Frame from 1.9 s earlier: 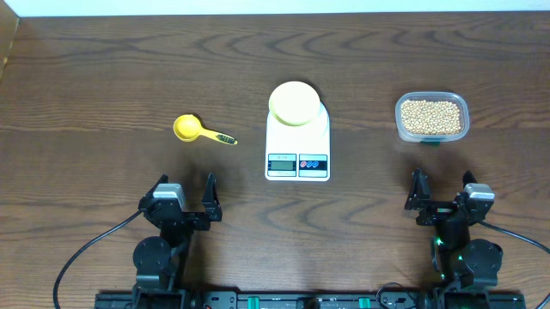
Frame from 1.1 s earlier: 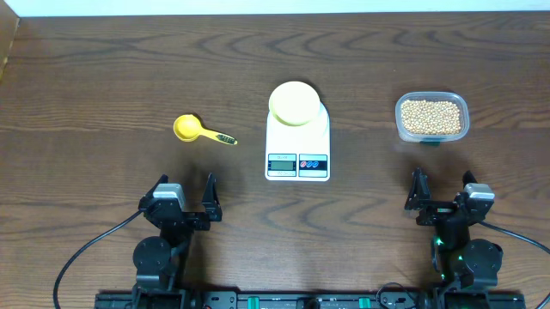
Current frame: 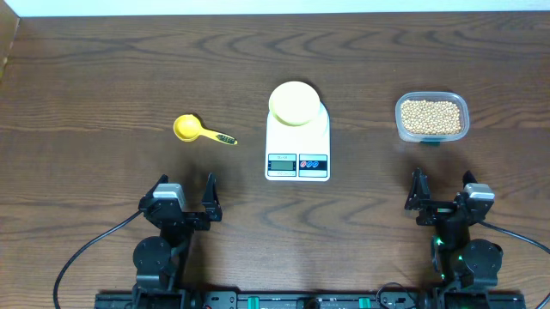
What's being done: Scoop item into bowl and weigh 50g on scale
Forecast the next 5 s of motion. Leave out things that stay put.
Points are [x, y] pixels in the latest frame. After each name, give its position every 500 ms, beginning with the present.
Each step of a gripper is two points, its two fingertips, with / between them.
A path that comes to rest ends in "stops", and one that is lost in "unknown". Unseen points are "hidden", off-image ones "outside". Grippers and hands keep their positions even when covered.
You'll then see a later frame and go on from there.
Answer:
robot's left gripper: [167, 176]/[211, 177] [166, 175]/[210, 174] [128, 120]/[183, 117] [143, 128]/[193, 125] [146, 133]/[194, 129] [126, 138]/[165, 126] [142, 138]/[178, 129] [148, 134]/[180, 126] [157, 134]/[175, 130] [165, 128]/[173, 126] [169, 127]/[170, 127]
robot's right gripper: [418, 170]/[464, 173] [424, 165]/[472, 167] [465, 127]/[530, 131] [429, 88]/[482, 88] [394, 96]/[436, 97] [379, 103]/[419, 101] [376, 109]/[416, 109] stops

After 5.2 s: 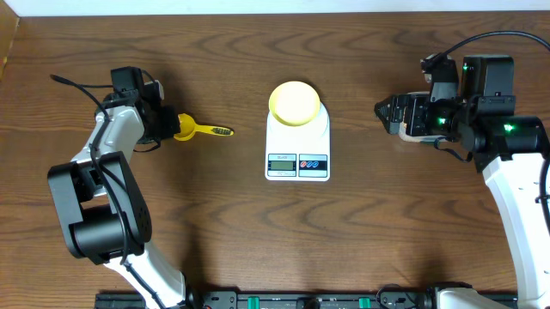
yellow measuring scoop: [196, 128] [195, 123] [189, 103] [230, 98] [267, 98] [302, 100] [312, 101] [312, 99] [313, 97] [316, 98] [341, 96]
robot's left gripper: [169, 127]/[170, 127] [170, 127]/[171, 127] [160, 104]/[161, 103] [191, 93]/[192, 93] [249, 92]/[250, 92] [274, 93]/[275, 92] [282, 93]/[283, 93] [282, 90]/[283, 90] [282, 90]/[283, 90] [278, 89]/[283, 89] [274, 121]/[282, 122]
robot's right gripper: [377, 107]/[416, 107] [377, 107]/[416, 107] [377, 105]/[417, 104] [370, 100]/[407, 101] [340, 105]/[367, 102] [331, 104]/[348, 104] [334, 101]/[343, 101] [331, 104]/[337, 104] [332, 105]/[335, 105] [334, 105]/[334, 105] [351, 105]/[351, 105]

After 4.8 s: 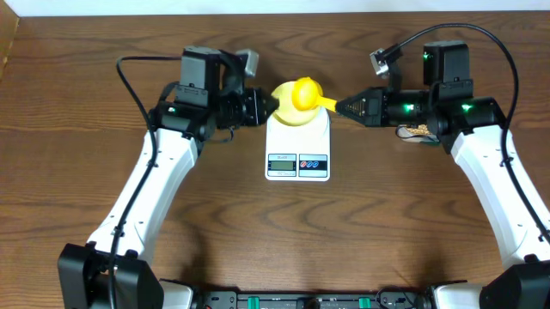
yellow measuring scoop: [320, 99] [373, 92] [412, 102] hidden hidden hidden hidden hidden hidden hidden hidden
robot's left gripper: [270, 104]/[278, 104] [284, 138]/[292, 141] [291, 157]/[297, 160] [297, 171]/[303, 174] [308, 175]/[313, 178] [312, 167]/[317, 171] [308, 166]/[313, 170] [307, 164]/[311, 167] [303, 163]/[308, 167] [299, 160]/[304, 163] [297, 158]/[301, 161]
robot's right gripper: [338, 107]/[338, 107] [382, 96]/[382, 96] [416, 111]/[416, 111] [438, 117]/[438, 117] stops

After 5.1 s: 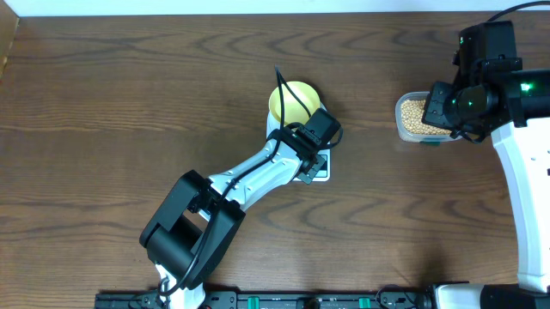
robot's left gripper: [297, 158]/[301, 161] [297, 158]/[301, 161] [298, 159]/[302, 162] [299, 158]/[302, 161] [300, 158]/[303, 160] [299, 158]/[303, 161] [296, 159]/[300, 162] [280, 168]/[285, 171] [262, 197]/[266, 199] [261, 207]/[266, 210] [258, 197]/[270, 201]
robot's right gripper: [439, 113]/[439, 113] [439, 113]/[439, 113] [439, 113]/[439, 113] [439, 112]/[439, 112] [439, 111]/[439, 111] [439, 111]/[439, 111] [439, 108]/[439, 108] [439, 107]/[439, 107] [444, 105]/[444, 105] [458, 103]/[458, 103] [460, 105]/[460, 105]

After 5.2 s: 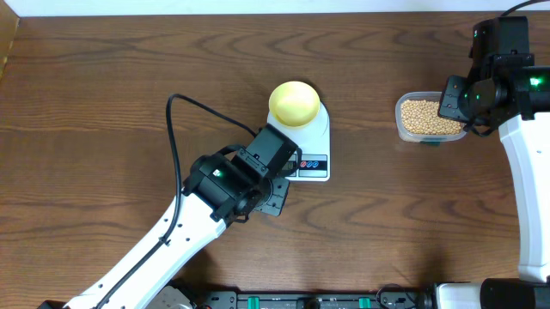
robot's left gripper: [260, 187]/[275, 192] [247, 178]/[289, 193] stops
robot's right gripper: [460, 106]/[460, 106] [459, 119]/[459, 119] [451, 121]/[451, 121] [442, 123]/[442, 123] [438, 125]/[438, 125] [433, 129]/[433, 129] [427, 137]/[427, 137] [430, 135]/[430, 135] [429, 135]/[429, 135] [432, 139]/[432, 139] [431, 141]/[431, 141]

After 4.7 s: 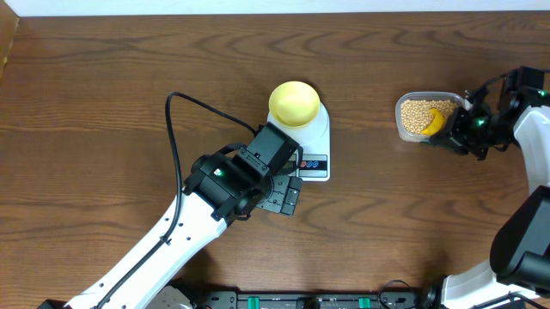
yellow measuring scoop: [434, 124] [432, 124] [431, 124] [427, 122] [431, 121] [435, 120] [433, 116] [435, 111] [437, 107] [411, 96] [379, 84]
robot's right gripper: [433, 140]/[433, 140] [432, 141]/[432, 141] [433, 140]/[433, 140] [429, 136]/[429, 136] [440, 137]/[440, 137] [439, 134]/[439, 134] [438, 131]/[438, 131] [445, 129]/[445, 129] [442, 125]/[442, 125] [427, 101]/[427, 101] [388, 86]/[388, 86]

